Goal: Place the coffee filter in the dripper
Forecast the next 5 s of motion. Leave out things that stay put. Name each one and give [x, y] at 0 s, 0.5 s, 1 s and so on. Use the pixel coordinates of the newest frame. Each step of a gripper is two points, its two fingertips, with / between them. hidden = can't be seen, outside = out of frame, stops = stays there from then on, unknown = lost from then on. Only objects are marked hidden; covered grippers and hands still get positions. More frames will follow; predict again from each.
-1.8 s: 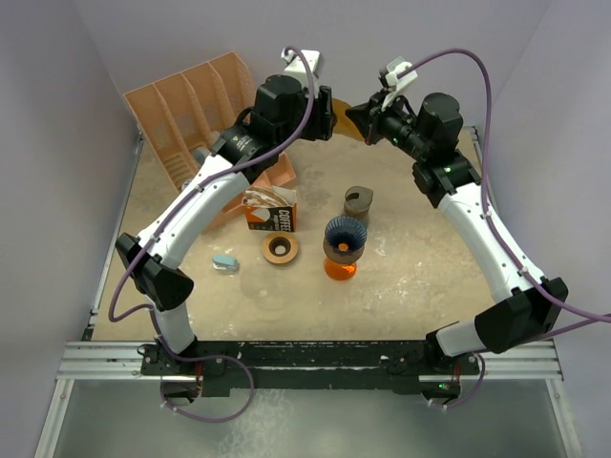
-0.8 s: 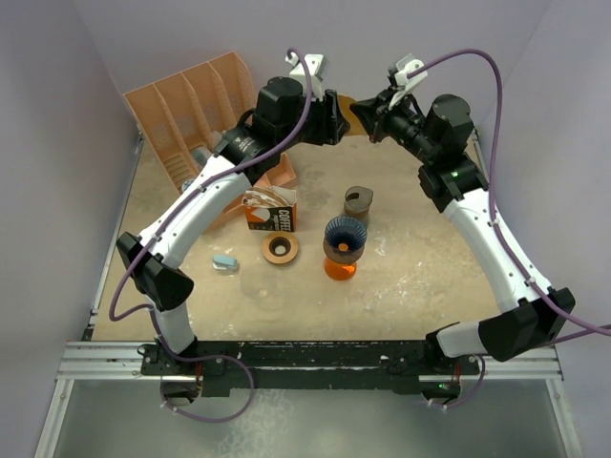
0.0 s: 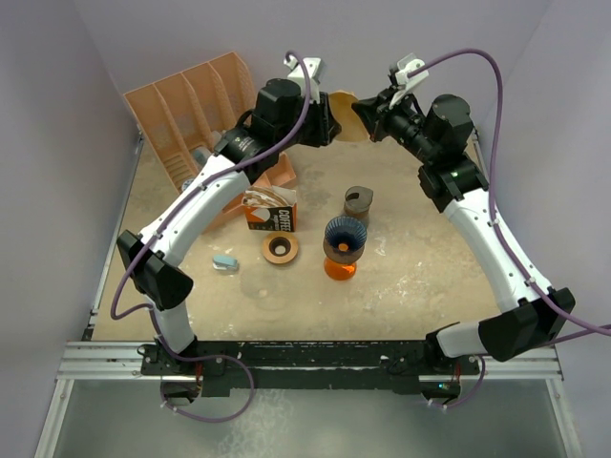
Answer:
brown paper coffee filter: [348, 116] [348, 115] [355, 122] [361, 129] [362, 169] [357, 200] [357, 215] [355, 221] [351, 224] stops
robot's left gripper: [333, 126]/[340, 127] [335, 124]/[339, 125] [335, 125]/[343, 126] [338, 136]/[355, 149] [308, 158]/[316, 187] [295, 170]/[298, 201] [291, 172]/[293, 202] [288, 182]/[288, 211] [285, 192]/[281, 222] [292, 204]/[288, 233] [304, 215]/[297, 243]
robot's right gripper: [354, 103]/[354, 103] [356, 104]/[357, 104] [358, 105]/[358, 105] [364, 117]/[364, 117] [368, 159]/[369, 158] [355, 197]/[355, 197] [359, 206]/[359, 206] [355, 221]/[355, 221] [351, 216]/[351, 216] [350, 216]/[351, 212] [349, 218]/[351, 210]

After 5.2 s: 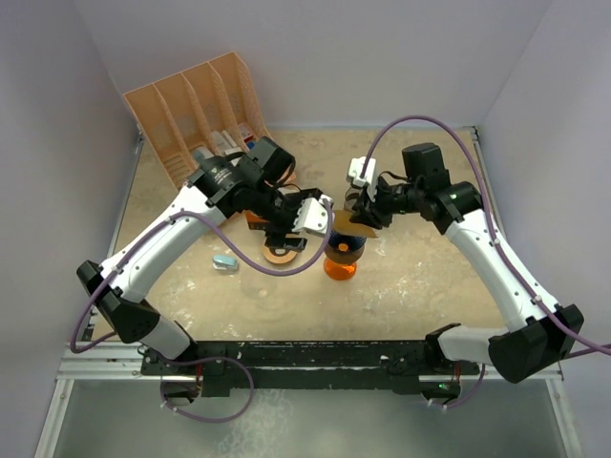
robot's left gripper: [312, 224]/[303, 251] [330, 229]/[318, 256] [344, 229]/[330, 254] [341, 240]/[329, 260] [342, 243]/[331, 264] [340, 250]/[330, 270] [340, 249]/[330, 269] [341, 249]/[332, 270] [342, 251]/[332, 272] [339, 252]/[329, 274] [341, 247]/[330, 272]
robot's right gripper: [350, 219]/[352, 209] [353, 217]/[355, 207] [352, 217]/[354, 207] [353, 216]/[355, 206] [356, 212]/[359, 201] [357, 219]/[362, 206] [357, 219]/[365, 200] stops

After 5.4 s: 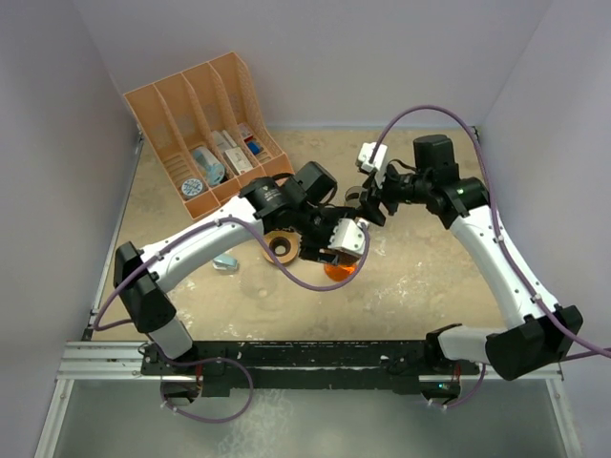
robot's left gripper: [341, 235]/[331, 262] [308, 184]/[311, 214] [265, 182]/[276, 208] [254, 202]/[264, 226] [250, 210]/[259, 233] [257, 217]/[265, 237] [275, 230]/[279, 249] [265, 225]/[271, 244] [265, 223]/[276, 241] [263, 234]/[273, 251] [271, 239]/[277, 251]
robot's right gripper: [354, 212]/[363, 186] [370, 169]/[388, 147] [368, 169]/[386, 156] [369, 188]/[381, 178] [365, 194]/[374, 187] [352, 196]/[358, 190] [352, 190]/[362, 179] [367, 185]/[379, 173] [369, 189]/[382, 177] stops

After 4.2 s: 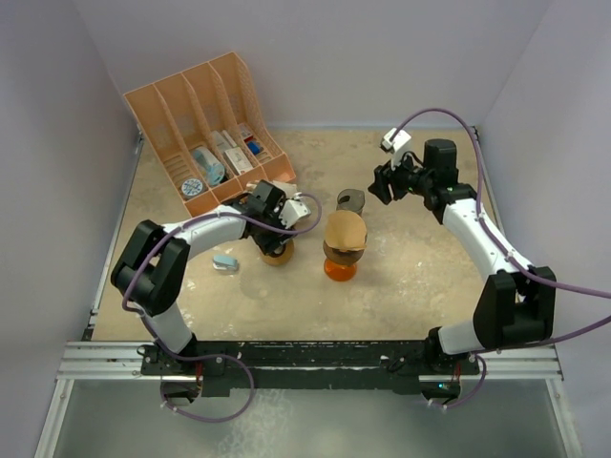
wooden ring: [277, 249] [276, 250] [277, 257] [284, 241] [296, 206] [331, 165] [348, 189] [350, 191] [351, 195] stops
robot's left gripper: [263, 231]/[273, 248] [266, 236]/[275, 251] [273, 241]/[277, 249] [274, 242]/[277, 251] [288, 190]/[293, 199] [323, 153]/[330, 160] [336, 181]/[343, 187] [339, 186]/[346, 190] stops
robot's right gripper: [369, 188]/[382, 175] [369, 189]/[383, 177] [369, 191]/[383, 178] [369, 191]/[383, 178] [376, 184]/[391, 171] [394, 177]/[412, 165] [416, 172]/[438, 162] stops

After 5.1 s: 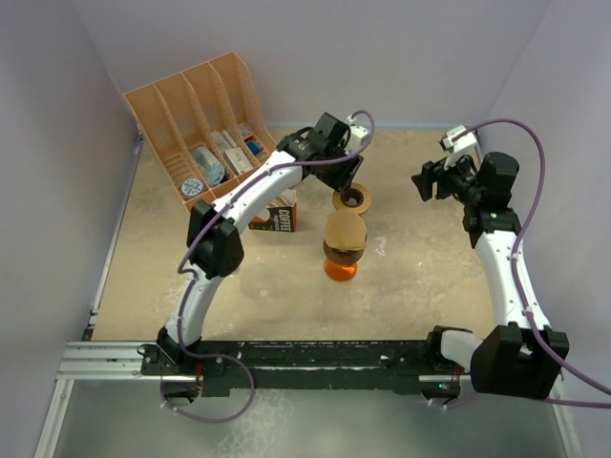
robot's left gripper: [338, 182]/[349, 190] [285, 143]/[301, 153] [229, 166]/[243, 173] [244, 185]/[255, 193] [249, 190]/[255, 194] [252, 192]/[253, 193] [255, 189]/[256, 190] [253, 180]/[254, 181] [244, 184]/[254, 191] [254, 193]/[257, 195] [268, 196]/[269, 196]
robot's right gripper: [413, 176]/[435, 164] [412, 174]/[433, 160] [406, 170]/[424, 155] [405, 171]/[423, 155] [405, 172]/[423, 157] [404, 174]/[422, 159] [404, 174]/[422, 159] [404, 175]/[422, 160] [380, 160]/[396, 141] [375, 163]/[390, 144] [375, 165]/[390, 146]

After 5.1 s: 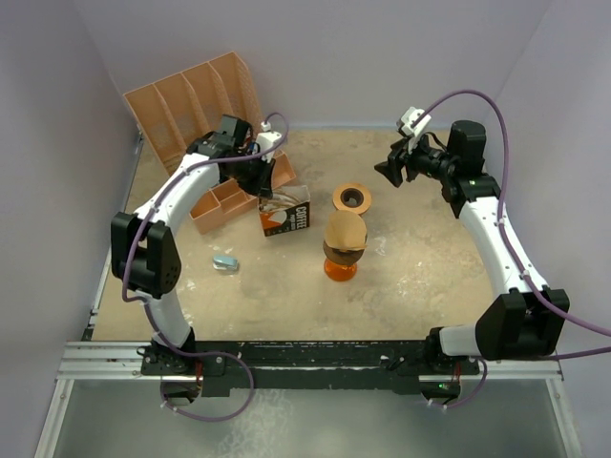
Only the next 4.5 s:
robot's left gripper: [272, 196]/[273, 197] [276, 188]/[277, 189] [268, 190]/[272, 193] [271, 195]/[274, 198] [273, 197]/[274, 197] [279, 194]/[280, 194] [240, 158]/[247, 162] [186, 145]/[202, 147] stops
robot's right gripper: [375, 165]/[390, 147] [375, 167]/[390, 148] [375, 168]/[390, 149] [376, 168]/[391, 149] [377, 169]/[392, 150] [374, 170]/[388, 151] [323, 164]/[329, 144] [270, 177]/[271, 158] [264, 197]/[265, 185] [268, 197]/[268, 189]

